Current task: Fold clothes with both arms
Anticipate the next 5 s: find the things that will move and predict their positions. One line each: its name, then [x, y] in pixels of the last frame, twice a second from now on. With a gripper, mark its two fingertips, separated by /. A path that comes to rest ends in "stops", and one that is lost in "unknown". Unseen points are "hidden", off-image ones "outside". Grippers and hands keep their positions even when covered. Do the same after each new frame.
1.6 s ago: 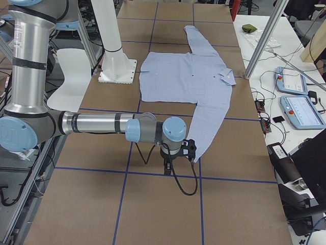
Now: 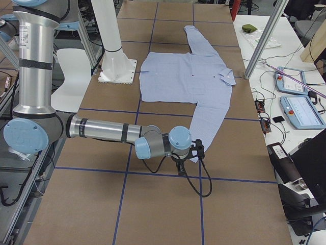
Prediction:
light blue shirt: [192, 84] [192, 84] [192, 84] [192, 84] [192, 84] [192, 84] [192, 84] [192, 84] [192, 82] [191, 80] [190, 78]
robot's right gripper: [177, 153]/[180, 171] [181, 149]/[181, 164] [185, 148]/[184, 162] [186, 148]/[186, 161] [185, 148]/[185, 159] [184, 151]/[184, 156] [184, 153]/[184, 155] [185, 150]/[185, 150] [191, 126]/[191, 126] [201, 92]/[201, 92] [205, 66]/[205, 66]

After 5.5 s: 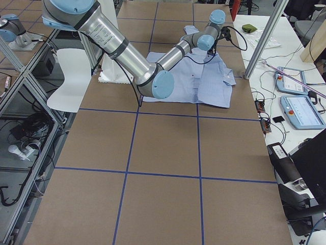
robot's left gripper: outside/[190, 0] outside/[190, 0] outside/[190, 1] outside/[190, 1] outside/[190, 1] outside/[190, 1] outside/[192, 2] [195, 5]/[194, 9] [191, 15]/[193, 17] [189, 22]/[191, 24] [188, 25]/[190, 26]
robot's right gripper: [208, 54]/[208, 54] [207, 50]/[207, 50] [203, 51]/[203, 51] [200, 51]/[200, 51] [199, 52]/[199, 52] [196, 52]/[198, 55] [194, 45]/[198, 53] [195, 42]/[197, 50] [198, 51]/[199, 60] [199, 61]/[201, 71] [199, 64]/[201, 74]

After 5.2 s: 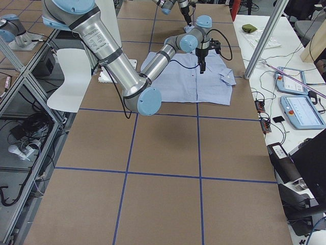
robot's left gripper: [188, 26]/[190, 27] [188, 26]/[190, 27] [188, 27]/[189, 27] [189, 27]/[189, 27] [193, 26]/[193, 26] [202, 26]/[202, 26] [208, 35]/[208, 35] [214, 39]/[214, 39] [210, 45]/[210, 45] [207, 65]/[207, 65] [198, 81]/[198, 81]
robot's right gripper: [199, 64]/[201, 74] [199, 64]/[201, 74] [199, 64]/[201, 74] [199, 66]/[201, 75] [196, 75]/[199, 85] [193, 89]/[198, 99] [190, 103]/[195, 114] [187, 109]/[192, 122] stops

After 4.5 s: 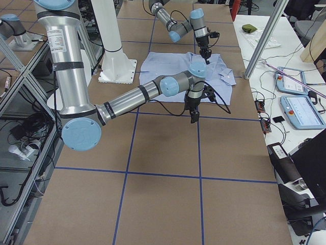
robot's left gripper: [207, 66]/[207, 66] [198, 82]/[198, 82] [194, 80]/[198, 81] [189, 65]/[192, 67] [183, 49]/[184, 52] [179, 42]/[180, 45] stops
robot's right gripper: [187, 110]/[192, 123] [187, 110]/[192, 123] [187, 109]/[192, 121] [185, 101]/[187, 113] [170, 91]/[169, 102] [154, 89]/[153, 99] [148, 91]/[146, 101] [146, 94]/[145, 103] [145, 95]/[143, 102] stops

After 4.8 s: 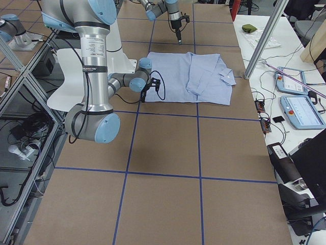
robot's left gripper: [180, 42]/[180, 46] [180, 42]/[180, 46] [180, 42]/[180, 46] [180, 42]/[181, 46] [180, 42]/[181, 46] [175, 44]/[176, 48] [157, 52]/[159, 56] [150, 52]/[152, 57] stops
robot's right gripper: [144, 96]/[143, 102] [144, 97]/[143, 103] [144, 98]/[143, 103] [143, 100]/[143, 101] [144, 97]/[144, 97] [147, 92]/[147, 93] [147, 87]/[147, 88] stops

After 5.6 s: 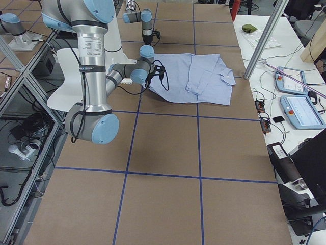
light blue shirt: [188, 78] [188, 78] [188, 77] [187, 76] [186, 75] [185, 75] [185, 74] [184, 73] [181, 72] [177, 71] [175, 70]
robot's left gripper: [148, 54]/[150, 57] [149, 55]/[149, 55] [149, 53]/[149, 53] [147, 46]/[147, 46] [146, 45]/[146, 45] [146, 45]/[146, 45] [146, 45]/[146, 45] [144, 43]/[144, 43] [138, 39]/[138, 39] [133, 36]/[133, 36] [138, 37]/[138, 37]
robot's right gripper: [149, 87]/[149, 87] [149, 87]/[148, 87] [150, 86]/[150, 86] [153, 84]/[153, 84] [151, 83]/[151, 83] [151, 84]/[151, 84] [151, 84]/[151, 84] [150, 80]/[149, 80] [140, 72]/[140, 72] [138, 69]/[138, 70] [147, 69]/[147, 70]

